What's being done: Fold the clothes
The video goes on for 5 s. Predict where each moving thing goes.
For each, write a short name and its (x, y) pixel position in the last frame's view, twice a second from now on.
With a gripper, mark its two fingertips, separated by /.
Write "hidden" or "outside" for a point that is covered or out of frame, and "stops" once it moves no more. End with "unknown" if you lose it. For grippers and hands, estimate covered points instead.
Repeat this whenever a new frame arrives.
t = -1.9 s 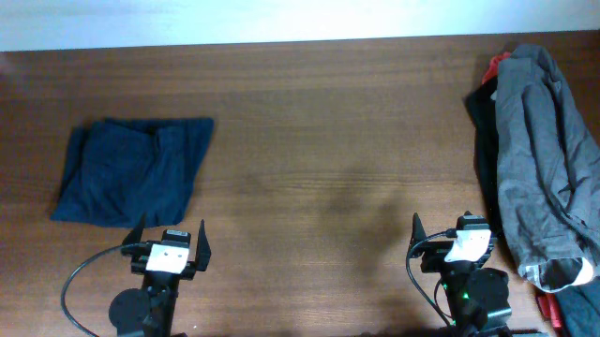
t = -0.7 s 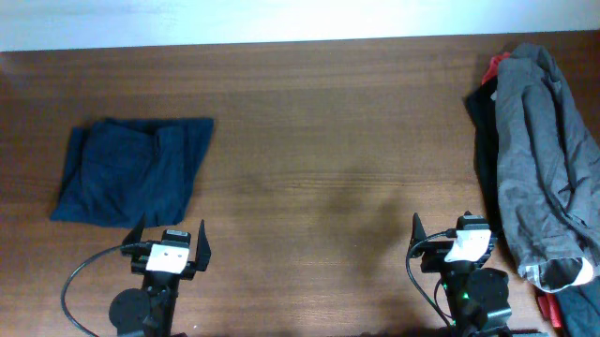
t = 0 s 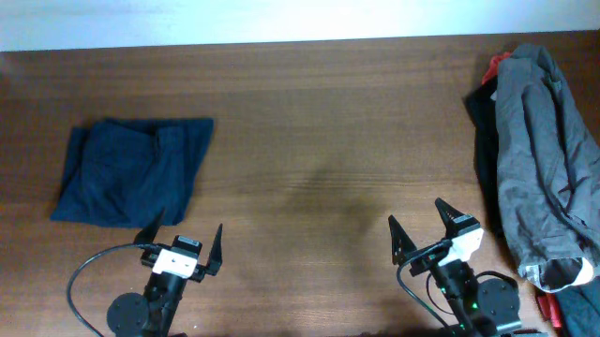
robot's left gripper: (168, 208)/(219, 226) (149, 164)/(205, 183) (140, 104)/(194, 119) (150, 112)/(202, 127) stops
robot's right gripper: (392, 218)/(436, 201) (398, 190)/(444, 186) (411, 132)/(459, 141) (530, 98)/(562, 123) (550, 117)/(580, 142) (568, 130)/(588, 145) (572, 138)/(572, 139) (524, 44)/(524, 44) (543, 88)/(571, 104) (559, 132)/(585, 153) (564, 133)/(564, 133)

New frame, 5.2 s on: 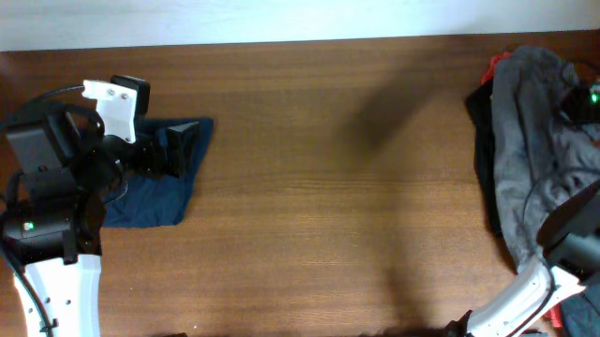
gray shorts: (545, 163) (438, 159) (386, 192) (354, 180) (354, 180) (362, 180) (375, 180) (382, 181) (382, 181) (382, 181) (355, 160)
robot's left gripper: (150, 112)/(202, 128) (148, 105)/(200, 122) (144, 101)/(198, 118) (135, 101)/(191, 116) (134, 101)/(190, 116) (134, 102)/(190, 116) (152, 110)/(204, 125) (214, 109)/(252, 120) (255, 114)/(282, 106) (286, 121)/(292, 116) (271, 106)/(271, 106)
robot's right gripper: (550, 106)/(550, 106) (393, 90)/(393, 90) (282, 187)/(287, 182) (312, 168)/(342, 153) (339, 214)/(368, 215) (332, 231)/(337, 232) (399, 183)/(400, 183) (423, 175)/(423, 175) (423, 175)/(423, 175) (423, 174)/(423, 174) (447, 145)/(448, 145)

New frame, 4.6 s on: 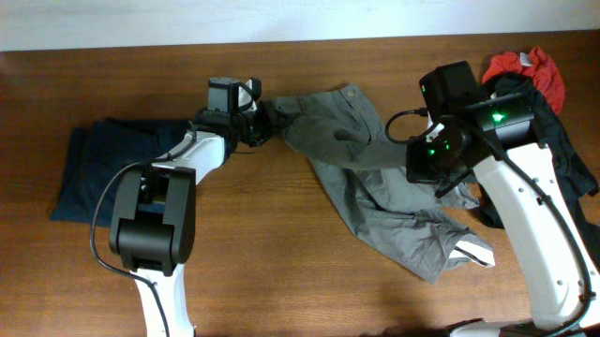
gray shorts: (382, 181) (345, 152) (321, 145) (322, 172) (334, 183) (344, 160) (332, 62) (392, 85) (364, 130) (349, 154) (349, 154)
robot's left gripper: (290, 119)/(290, 119) (258, 80)/(258, 80) (224, 88)/(224, 88) (201, 118)/(201, 118) (208, 122)/(208, 122) (216, 56)/(216, 56) outside (242, 72)/(245, 72) (217, 112)/(231, 112) (214, 139)/(235, 140) (220, 158)/(243, 159)
robot's right gripper: (424, 173)/(424, 173) (459, 134)/(460, 134) (499, 114)/(500, 114) (552, 149)/(553, 149) outside (570, 118)/(570, 118) outside (491, 84)/(503, 84) (466, 87)/(490, 87) (440, 89)/(471, 92) (416, 115)/(443, 120)

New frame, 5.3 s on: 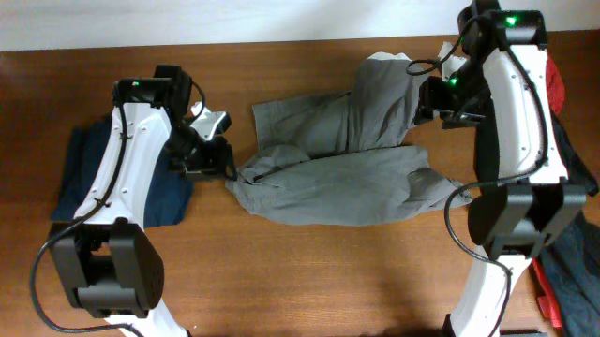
robot's left gripper: (216, 179)/(236, 178) (195, 181)/(221, 179) (208, 188)/(235, 184) (214, 194)/(238, 191) (221, 183)/(242, 186) (253, 192)/(253, 192) (238, 186)/(238, 186) (235, 187)/(236, 187) (235, 186)/(236, 186) (231, 185)/(233, 186) (220, 178)/(242, 184)
robot's right gripper: (416, 122)/(442, 126) (479, 179)/(533, 181) (429, 162)/(462, 169) (411, 154)/(440, 162) (411, 155)/(439, 163) (414, 153)/(444, 161) (406, 152)/(429, 156) (413, 147)/(440, 153) (405, 160)/(413, 162) (421, 162)/(421, 162) (442, 173)/(443, 173)

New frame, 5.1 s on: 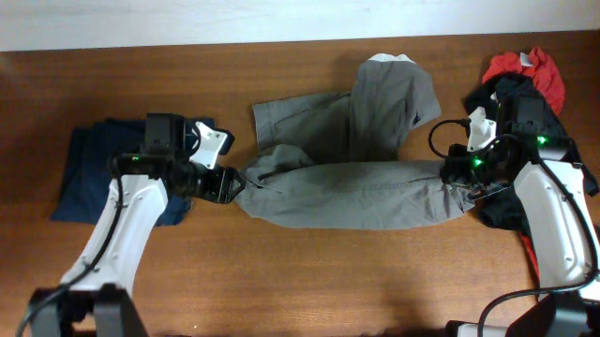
gray shorts: (351, 156) (351, 156) (352, 156) (353, 156) (357, 155) (358, 155) (350, 156) (335, 166) stops
robot's left gripper: (221, 180)/(243, 185) (222, 195)/(243, 198) (230, 184)/(248, 189) (232, 189)/(249, 195) (243, 203)/(257, 207) (256, 219)/(256, 219) (210, 177)/(210, 177) (201, 173)/(201, 173) stops
robot's right gripper: (443, 173)/(443, 173) (443, 173)/(444, 173) (450, 177)/(450, 177) (463, 171)/(464, 171) (474, 171)/(474, 171) (474, 171)/(474, 171) (472, 175)/(477, 178) (439, 202)/(453, 209) (418, 213)/(429, 218) (418, 213)/(428, 217) (416, 216)/(418, 217)

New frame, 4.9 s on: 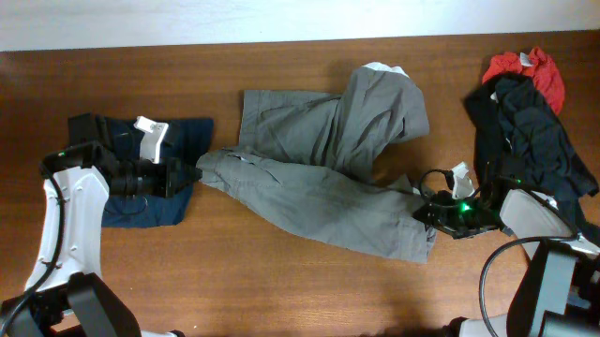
gray shorts: (335, 166) (334, 164) (320, 137) (321, 154) (320, 216) (330, 151) (328, 151) (327, 155) stops
robot's left gripper: (201, 173)/(201, 173) (200, 171)/(200, 171) (166, 111)/(166, 111) (122, 101)/(122, 101) (103, 122)/(103, 122) (182, 28)/(182, 28) (200, 46)/(227, 47) (151, 81)/(185, 86) (198, 138)/(220, 141) (221, 172)/(242, 177) (225, 167)/(245, 173)
robot's right gripper: (415, 215)/(423, 219) (423, 202)/(423, 202) (491, 132)/(491, 132) outside outside (524, 53)/(524, 53) (480, 37)/(502, 46) (509, 67)/(534, 79) (487, 105)/(513, 117) (419, 188)/(440, 196) (395, 204)/(408, 209)

